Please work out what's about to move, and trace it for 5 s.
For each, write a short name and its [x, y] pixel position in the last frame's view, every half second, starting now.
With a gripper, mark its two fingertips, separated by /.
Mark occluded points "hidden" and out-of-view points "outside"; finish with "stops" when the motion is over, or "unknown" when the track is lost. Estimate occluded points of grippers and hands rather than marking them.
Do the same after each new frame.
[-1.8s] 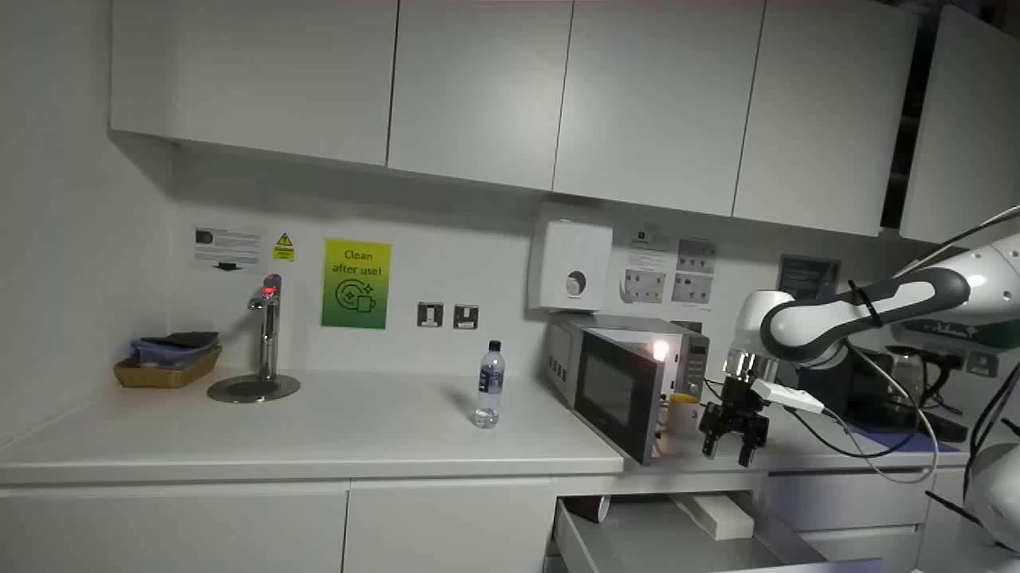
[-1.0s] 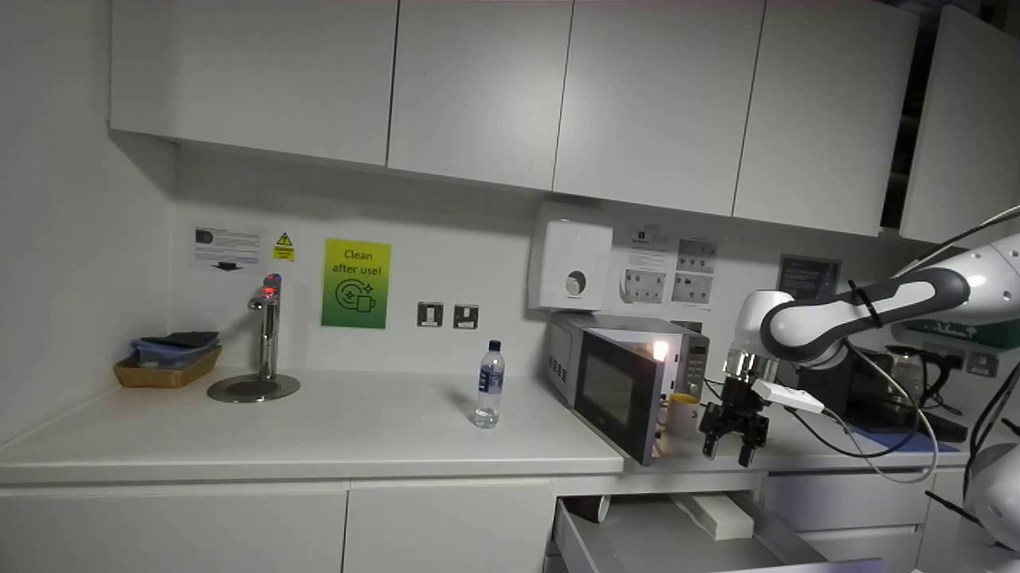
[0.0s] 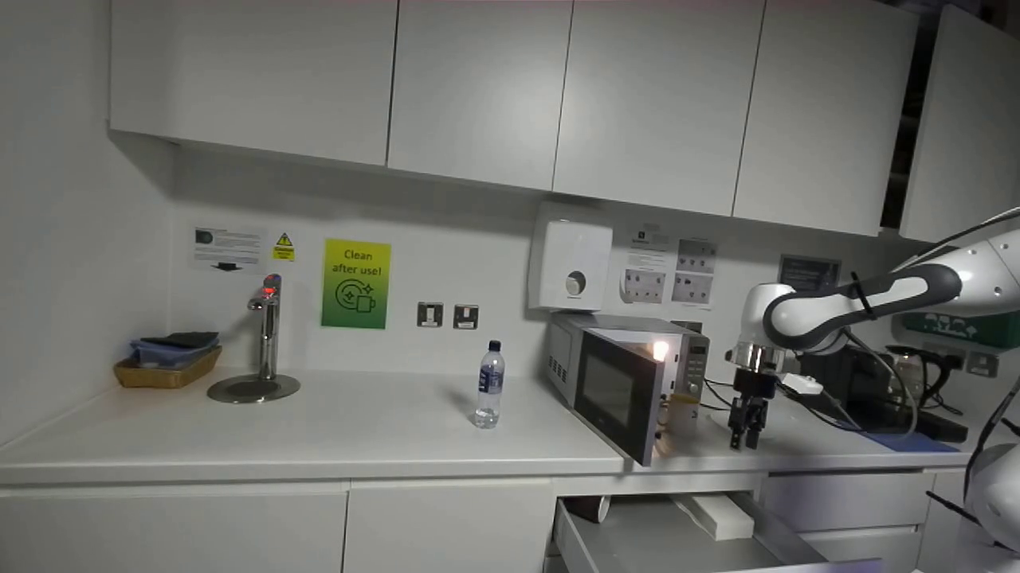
gripper: [749, 447]/[734, 451] [750, 447]/[736, 452] [751, 432]/[743, 444] [725, 412]/[724, 426] [700, 404]/[704, 420] [680, 394]/[685, 410] [666, 395]/[671, 412] [652, 392]/[657, 409] stops

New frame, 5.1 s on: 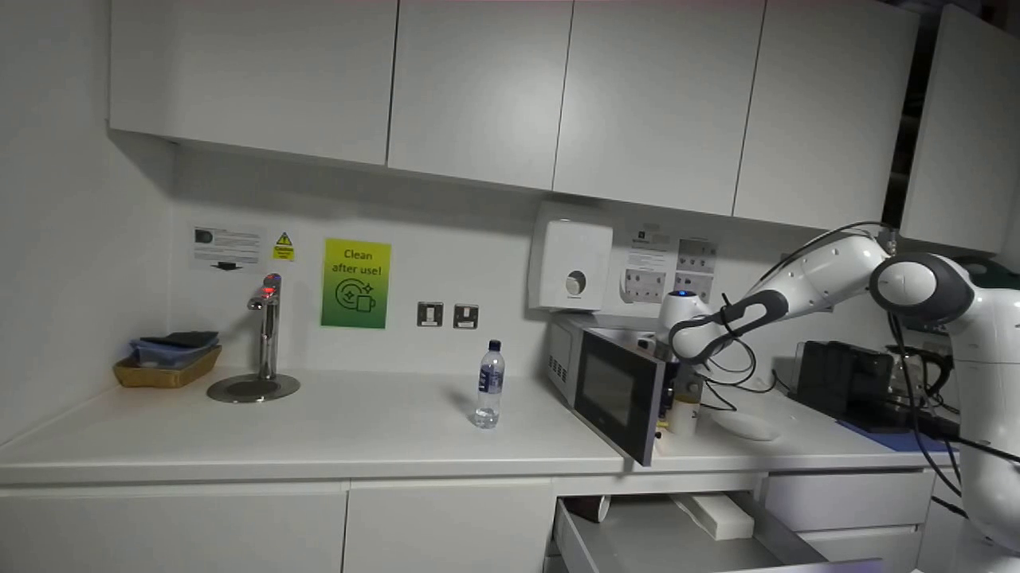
gripper: [652, 399]/[660, 417] [656, 403]/[666, 422] [659, 406]/[670, 424] [662, 409]/[674, 427] [670, 411]/[683, 430] [681, 415]/[695, 434] [693, 419]/[708, 438] [705, 420]/[721, 439] [704, 416]/[714, 435] [720, 412]/[716, 429] [743, 410]/[725, 423]

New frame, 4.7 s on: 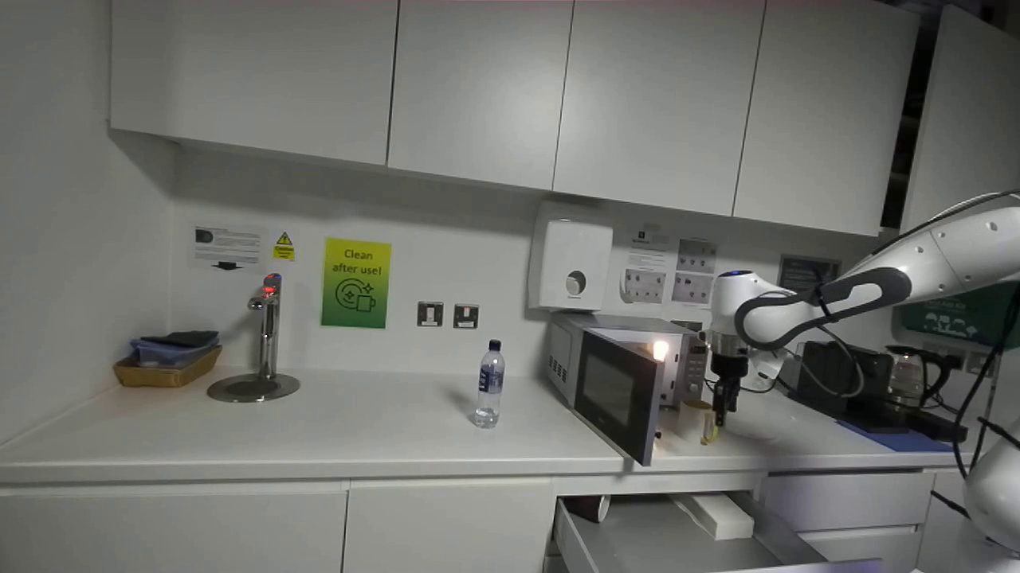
gripper: [729, 411]/[719, 426] [751, 412]/[731, 424] [762, 417]/[741, 428] [764, 418]/[743, 428] [764, 417]/[742, 425] [754, 413]/[733, 422] [744, 412]/[724, 420] [741, 415]/[720, 423] [737, 415]/[717, 424] [728, 414]/[707, 422] [729, 414]/[705, 421]

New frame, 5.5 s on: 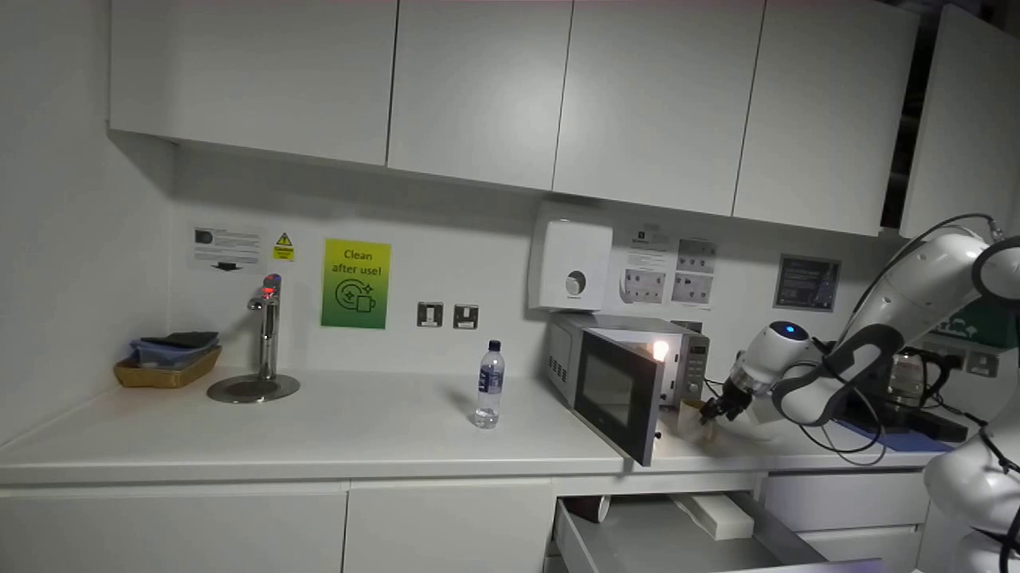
white and yellow mug: [696, 422] [695, 422] [694, 420] [693, 420] [693, 417] [689, 406] [680, 394] [666, 387] [656, 384] [651, 381] hidden
gripper: [726, 417]/[702, 423] [724, 420]/[703, 425] [715, 424]/[709, 426] [714, 424]/[710, 426] [715, 423]/[710, 424] [712, 410]/[707, 411] [700, 396]/[696, 396] [684, 386]/[679, 387] [675, 379]/[671, 380] [672, 376]/[668, 377] [666, 376]/[662, 377]

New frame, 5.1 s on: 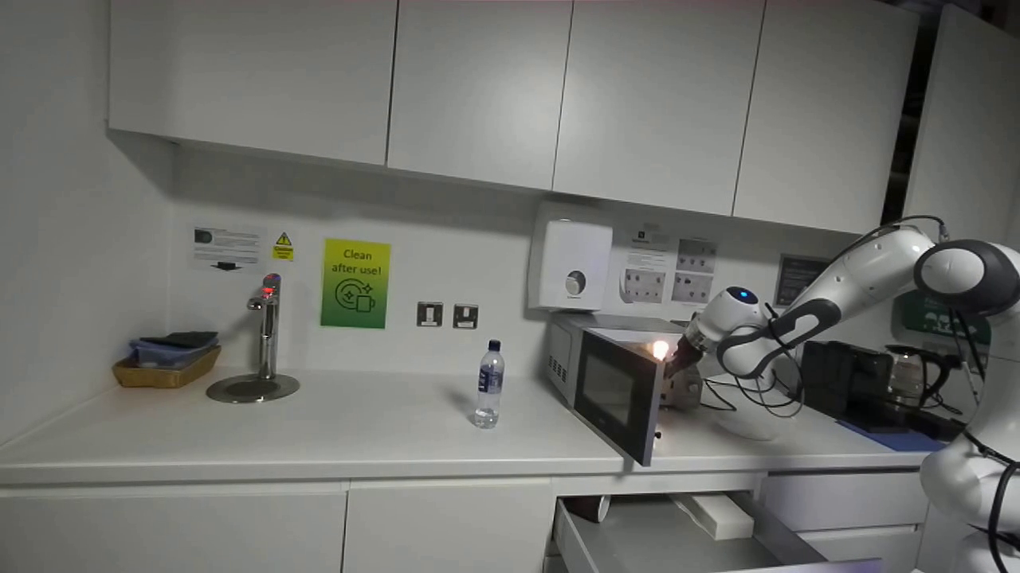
gripper: [666, 376]/[662, 377] [661, 374]/[657, 375] [656, 375]/[652, 376] [656, 377]/[652, 378] [656, 381]/[652, 382] [656, 380]/[652, 381] [656, 374]/[652, 375] [647, 376]/[643, 377] [641, 372]/[638, 373] stops

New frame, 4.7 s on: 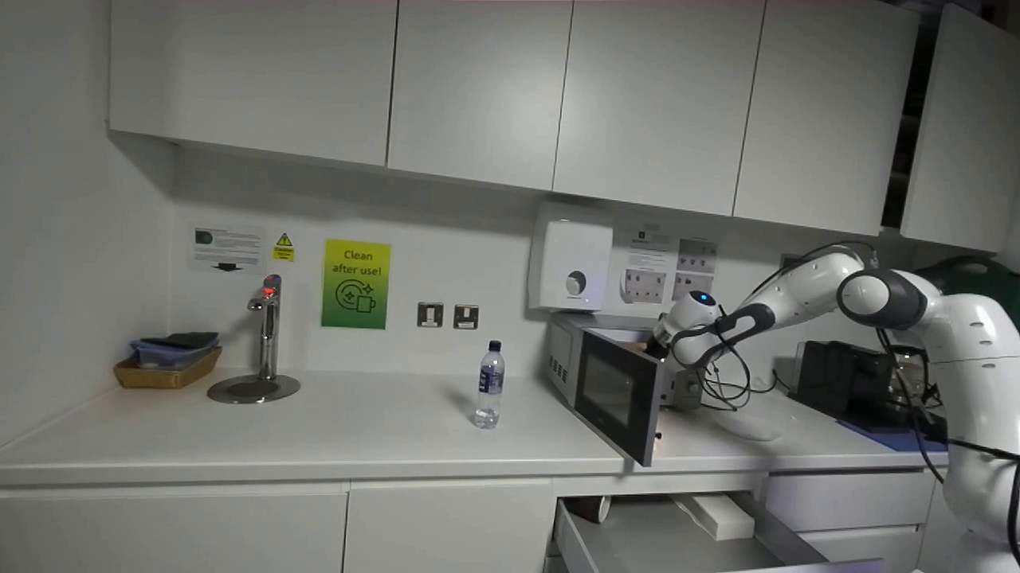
gripper: [637, 371]/[634, 372] [634, 372]/[631, 373] [635, 371]/[630, 372] [640, 362]/[624, 367] [637, 360]/[619, 366] [636, 363]/[618, 370] [644, 366]/[626, 373] [654, 371]/[636, 379] [673, 368]/[653, 377] [699, 356]/[677, 365] [711, 332]/[688, 340]

